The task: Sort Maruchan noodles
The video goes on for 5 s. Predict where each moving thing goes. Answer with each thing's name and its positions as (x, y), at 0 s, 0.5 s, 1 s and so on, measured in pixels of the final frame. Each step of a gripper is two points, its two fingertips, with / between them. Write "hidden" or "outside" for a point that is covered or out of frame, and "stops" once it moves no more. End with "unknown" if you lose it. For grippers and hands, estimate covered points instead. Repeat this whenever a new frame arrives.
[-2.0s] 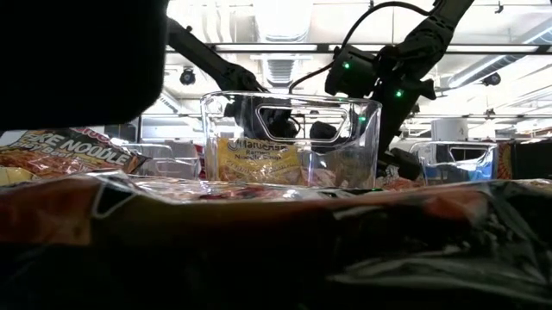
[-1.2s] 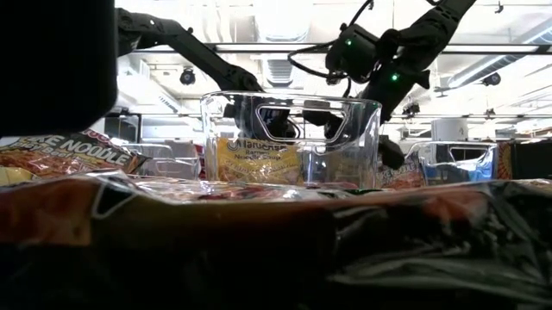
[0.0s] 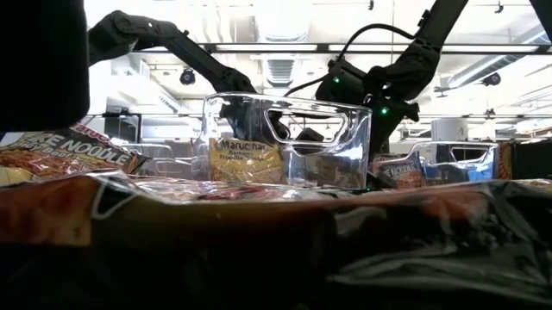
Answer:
red-orange noodle packet: (317, 177) (317, 177) (317, 177) (317, 177) (317, 177) (312, 175) (309, 174) (306, 174) (304, 173) (301, 173) (298, 172)
robot's left gripper: (271, 178)/(279, 160) (275, 165)/(282, 149) (275, 163)/(281, 147) (271, 165)/(278, 149) (270, 166)/(277, 150) (270, 166)/(277, 150) (270, 167)/(277, 150) (268, 169)/(278, 153) (278, 165)/(289, 147) (273, 175)/(287, 160) (277, 181)/(292, 165)
robot's right gripper: (319, 217)/(326, 221) (315, 171)/(321, 175) (320, 199)/(327, 203) (322, 209)/(329, 213) (316, 181)/(323, 186) (322, 200)/(329, 204) (320, 204)/(327, 208) (320, 204)/(327, 207) (318, 202)/(325, 206) (316, 201)/(322, 205) (311, 210)/(317, 214)

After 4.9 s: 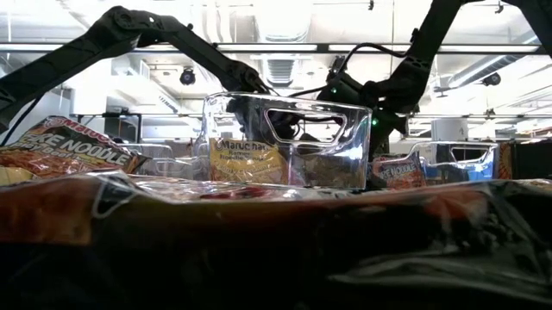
red-orange noodle packet: (298, 172) (298, 172) (294, 169) (287, 158) (280, 120) (283, 54) (286, 9) hidden hidden hidden hidden
robot's left gripper: (276, 181)/(291, 165) (277, 181)/(291, 165) (277, 178)/(284, 169) (274, 159)/(279, 152) (279, 121)/(283, 114) (271, 56)/(273, 47) outside outside outside outside outside
robot's right gripper: (311, 209)/(318, 213) (309, 206)/(316, 210) (308, 203)/(314, 207) (318, 179)/(325, 183) (317, 116)/(322, 121) (327, 54)/(331, 62) outside/(340, 8) outside/(351, 3) outside outside outside

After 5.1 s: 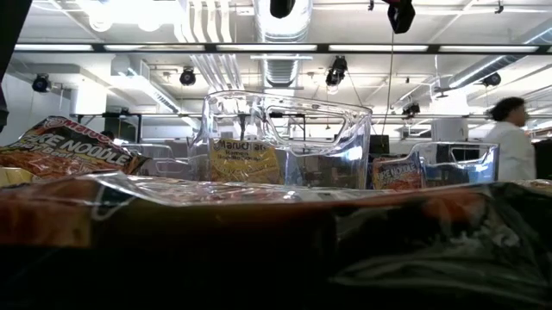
red-orange noodle packet: hidden hidden (389, 11) (392, 17) (397, 24) (401, 31) (379, 19) (378, 20) (372, 17) (349, 7) (322, 0)
robot's left gripper: outside outside (322, 14)/outside (337, 2)/outside (368, 15)/outside (378, 20)/outside (379, 17)/outside (379, 15)/outside (377, 16)/outside outside outside
robot's right gripper: outside outside/(364, 4) (381, 9)/(378, 23) (433, 49)/(428, 63) (440, 33)/(431, 48) (417, 35)/(408, 46) (393, 21)/(384, 32) (403, 11)/(393, 28) outside outside outside/(357, 11)

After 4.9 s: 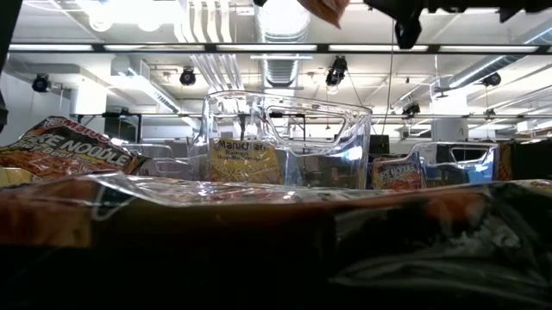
red-orange noodle packet: (322, 0) hidden hidden hidden hidden hidden hidden hidden hidden hidden (335, 2)
robot's right gripper: outside/(361, 8) outside/(347, 12) outside outside outside outside outside outside outside outside outside/(356, 6)

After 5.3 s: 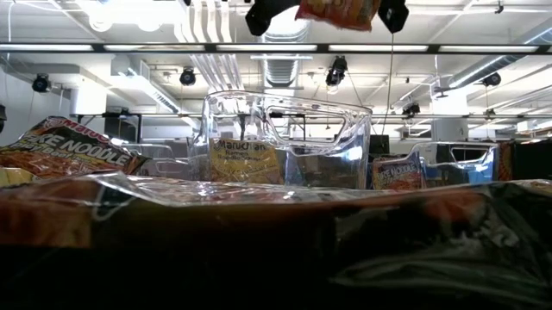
red-orange noodle packet: (339, 3) (318, 9) (311, 7) (304, 5) (283, 19) (244, 59) (204, 96) (170, 120) (163, 141) (157, 146) (160, 152)
robot's left gripper: outside (309, 7)/outside (306, 10)/outside outside (304, 4)/outside (275, 52)/(276, 42) (202, 101)/(204, 98) (169, 120)/(169, 119) (164, 143)/(164, 142) (156, 145)/(156, 144) (162, 152)/(163, 150)
robot's right gripper: outside/(353, 6) (332, 1)/(331, 9) outside/(318, 6) outside/(317, 4) outside/(331, 4) outside/(363, 9) (371, 12)/(371, 31) (370, 22)/(370, 38) stops

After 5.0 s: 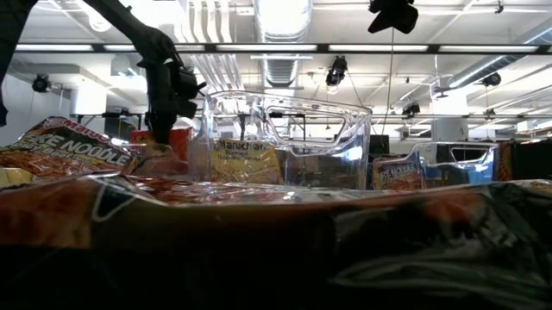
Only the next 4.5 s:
red-orange noodle packet: (160, 152) (157, 166) (156, 172) stops
robot's left gripper: (162, 152)/(163, 150) (164, 166)/(166, 166) (162, 169)/(163, 170) (162, 163)/(165, 165) (167, 140)/(171, 142) (176, 110)/(183, 108) (137, 110)/(150, 101) (51, 101)/(74, 85) (39, 149)/(60, 132) (65, 180)/(85, 155)

